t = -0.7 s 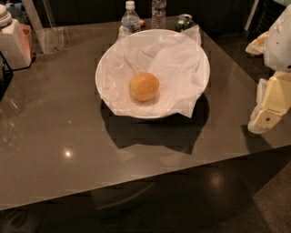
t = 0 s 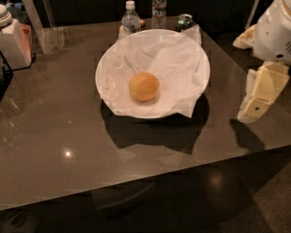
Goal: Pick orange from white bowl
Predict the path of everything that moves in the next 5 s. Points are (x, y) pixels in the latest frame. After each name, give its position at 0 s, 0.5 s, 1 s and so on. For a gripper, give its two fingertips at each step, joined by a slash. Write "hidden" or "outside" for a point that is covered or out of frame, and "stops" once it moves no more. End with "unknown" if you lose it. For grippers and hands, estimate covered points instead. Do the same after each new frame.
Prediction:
cream two-finger gripper: (244, 119)/(236, 44) (221, 103)/(210, 37) (198, 86)/(184, 30) (192, 85)/(181, 30) (182, 85)/(171, 31) (175, 82)/(167, 39) (169, 83)/(161, 44) (159, 89)/(150, 53) (154, 93)/(144, 60) (152, 96)/(142, 65) (152, 98)/(143, 68)

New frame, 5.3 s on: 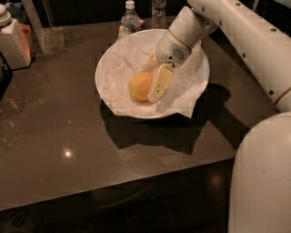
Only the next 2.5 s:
orange: (144, 86) (144, 86) (143, 86) (146, 86) (154, 77) (163, 63)
cream two-finger gripper: (151, 100)/(143, 71) (148, 98)/(144, 74) (146, 96)/(144, 76) (149, 96)/(147, 75) (156, 89)/(154, 64) (166, 79)/(163, 47)

